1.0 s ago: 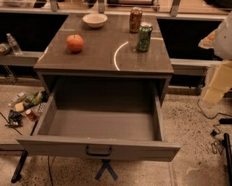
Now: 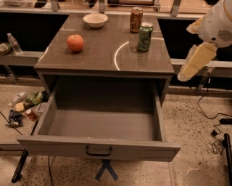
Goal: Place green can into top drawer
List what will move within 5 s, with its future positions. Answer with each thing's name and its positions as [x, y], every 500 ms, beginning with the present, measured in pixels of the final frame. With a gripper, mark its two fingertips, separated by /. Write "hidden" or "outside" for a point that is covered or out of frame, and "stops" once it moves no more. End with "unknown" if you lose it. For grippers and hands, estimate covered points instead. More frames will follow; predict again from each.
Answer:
green soda can: [145, 37] [145, 37] [145, 37] [145, 37] [145, 37] [145, 37] [145, 37] [145, 37] [149, 33] [156, 42] [154, 45]
robot gripper with yellow fingers: [182, 78]/[187, 29] [168, 59]/[186, 25] [160, 46]/[186, 20] [154, 38]/[182, 18] [144, 36]/[169, 17] [137, 35]/[159, 19] [136, 36]/[146, 28] [138, 37]/[146, 28] [142, 33]/[151, 25] [148, 44]/[158, 32] [146, 47]/[156, 35]

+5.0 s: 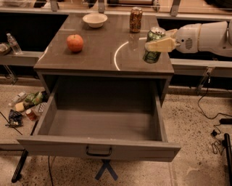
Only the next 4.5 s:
green soda can: [154, 45] [148, 54] [134, 78] [125, 97] [117, 104] [113, 107] [111, 114] [111, 116] [111, 119] [111, 119]
robot gripper with yellow fingers: [146, 47]/[156, 35] [139, 55]/[149, 43] [126, 81]/[136, 68] [117, 100]/[127, 86] [109, 107]/[118, 94] [105, 111]/[114, 98] [104, 121]/[112, 106] [103, 123]/[114, 105] [103, 130]/[123, 98] [114, 118]/[136, 91]

